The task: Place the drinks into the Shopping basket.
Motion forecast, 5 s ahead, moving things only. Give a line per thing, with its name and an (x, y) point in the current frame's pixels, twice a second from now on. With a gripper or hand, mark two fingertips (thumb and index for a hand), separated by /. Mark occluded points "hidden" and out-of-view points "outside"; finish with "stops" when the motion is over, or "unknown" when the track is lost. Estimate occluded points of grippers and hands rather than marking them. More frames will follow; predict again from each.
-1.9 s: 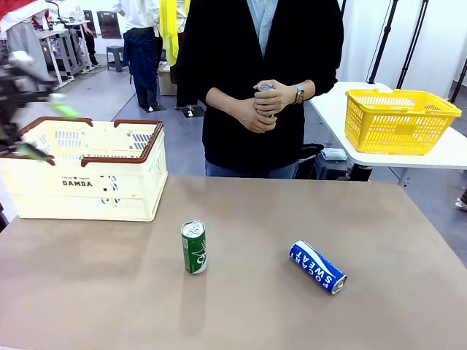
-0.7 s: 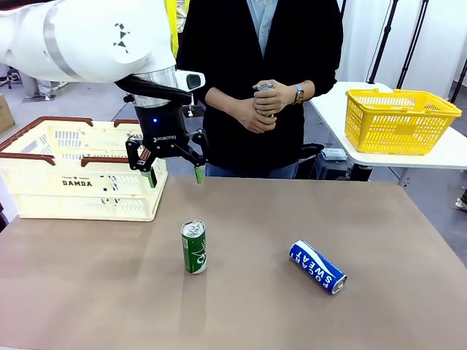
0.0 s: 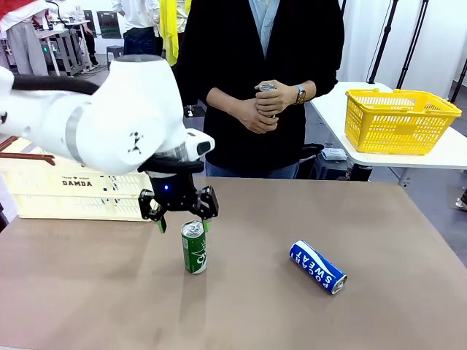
green Sprite can: (194, 247) (194, 247) (194, 247) (195, 247) (182, 227) (152, 183) (140, 162) (90, 113) (48, 101) (60, 141) (67, 161)
robot's left gripper: (206, 229)/(167, 229) (209, 246)/(171, 245) (212, 246)/(176, 244) (207, 247)/(184, 245) (201, 235)/(178, 233) (159, 168)/(130, 165) (161, 173)/(132, 170) (110, 103)/(81, 107) (60, 98)/(36, 102) (65, 134)/(43, 137) (76, 161)/(55, 165)

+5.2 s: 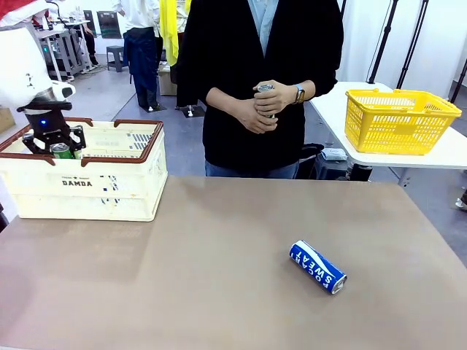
green Sprite can: (69, 163) (71, 169) (80, 187) (85, 192) stops
green and white Chilsung can: (266, 102) (267, 102) (266, 98) (266, 96) (266, 96) (266, 97) (266, 98) (266, 104) (253, 132) (240, 160) (223, 198)
hand on the left: (268, 106)/(277, 120) (269, 106)/(279, 120) (265, 102)/(272, 116) (263, 99)/(270, 114) (263, 99)/(270, 114) (263, 100)/(270, 115) (263, 101)/(271, 116) (262, 104)/(269, 120) (258, 134)/(254, 150) (254, 164)/(239, 180) (245, 204)/(221, 219)
hand on the right: (253, 88)/(254, 96) (255, 88)/(255, 96) (254, 82)/(255, 90) (254, 85)/(258, 91) (255, 85)/(258, 93) (255, 85)/(258, 94) (254, 86)/(258, 96) (257, 90)/(260, 104) (270, 121)/(275, 132) (283, 152)/(289, 161) (294, 177)/(300, 184)
robot's left gripper: (76, 161)/(56, 164) (80, 166)/(59, 170) (83, 157)/(50, 162) (75, 107)/(40, 118) (46, 64)/(28, 101) outside outside stops
robot's right gripper: outside outside outside outside outside outside outside outside outside outside (415, 195)/(396, 178)

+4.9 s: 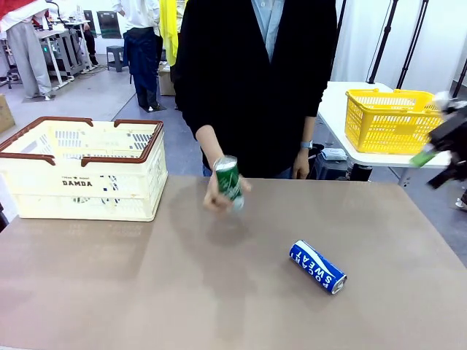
green and white Chilsung can: (229, 183) (196, 255) (189, 272) stops
hand on the left: (250, 189)/(228, 204) (216, 266)/(189, 277) (211, 271)/(172, 285) (225, 198)/(209, 208) (194, 177)/(188, 185) (181, 175)/(176, 185) (191, 174)/(186, 185) (199, 174)/(194, 185) (231, 176)/(225, 186) (227, 175)/(220, 187) (221, 175)/(215, 186)
hand on the right: (294, 177)/(300, 184) (293, 173)/(298, 176) (293, 173)/(298, 175) (287, 176)/(293, 183) (276, 177)/(281, 184) (275, 177)/(280, 182) (277, 177)/(282, 186) (284, 178)/(290, 187) (304, 179)/(309, 187) (307, 181)/(312, 190) (302, 179)/(307, 188)
robot's right gripper: (435, 184)/(419, 160) (383, 215)/(364, 205) outside outside outside (357, 208)/(340, 196) (339, 248)/(320, 252) (338, 245)/(317, 247) (338, 242)/(307, 244) (338, 247)/(310, 252) (326, 238)/(305, 253)

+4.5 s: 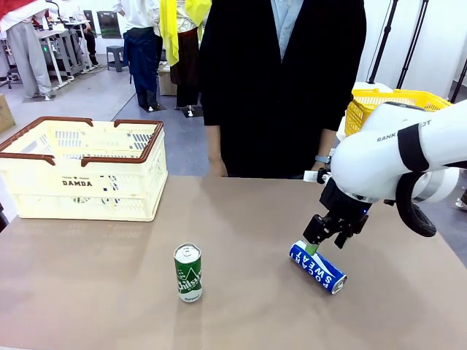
blue Pocari Sweat can: (318, 267) (318, 267) (318, 267) (318, 267) (319, 267) (319, 266) (302, 248) (243, 224) (201, 227) (201, 230) (201, 231)
hand on the left: (227, 175)/(220, 187) (221, 175)/(215, 186) (216, 176)/(209, 186) (214, 175)/(208, 185) (208, 174)/(202, 183) (201, 174)/(196, 182) (210, 174)/(204, 182) (210, 174)/(205, 183) (211, 175)/(206, 184) outside outside
hand on the right: (307, 181)/(312, 190) (302, 179)/(307, 188) (296, 176)/(302, 186) (294, 178)/(301, 186) (297, 178)/(304, 184) (300, 177)/(306, 182) outside outside (292, 177)/(298, 185) stops
robot's right gripper: (338, 247)/(310, 252) (326, 238)/(305, 253) (326, 244)/(305, 259) (324, 265)/(304, 280) (319, 268)/(304, 280) (316, 274)/(307, 281) (303, 261)/(293, 267) (240, 228)/(229, 232) (201, 236)/(190, 240) stops

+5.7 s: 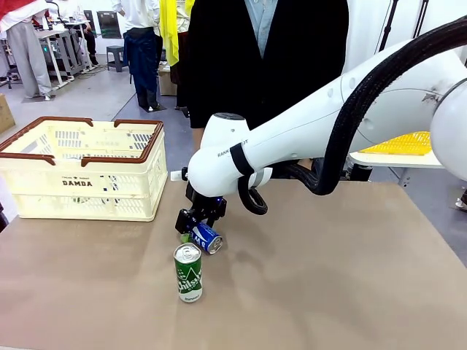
robot's left gripper: outside outside outside outside outside outside outside (86, 85)/(83, 139) (242, 147)/(201, 166) (241, 150)/(200, 168) (239, 155)/(197, 170)
robot's right gripper: (209, 231)/(185, 240) (209, 229)/(184, 239) (226, 194)/(199, 202) (327, 185)/(316, 170) outside outside outside stops

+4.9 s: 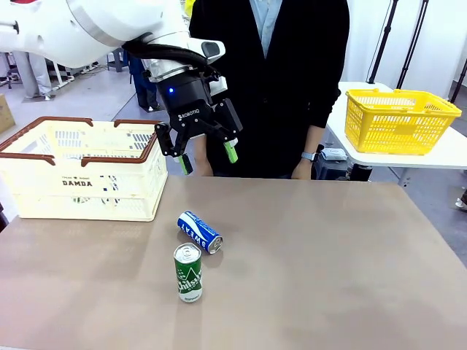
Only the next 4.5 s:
robot's left gripper: (241, 150)/(200, 168) (238, 157)/(197, 168) (227, 181)/(188, 188) (214, 210)/(179, 216) (217, 216)/(182, 221) (214, 214)/(180, 222) (207, 213)/(179, 229) (211, 215)/(185, 232) (213, 230)/(188, 244) (210, 236)/(185, 250)

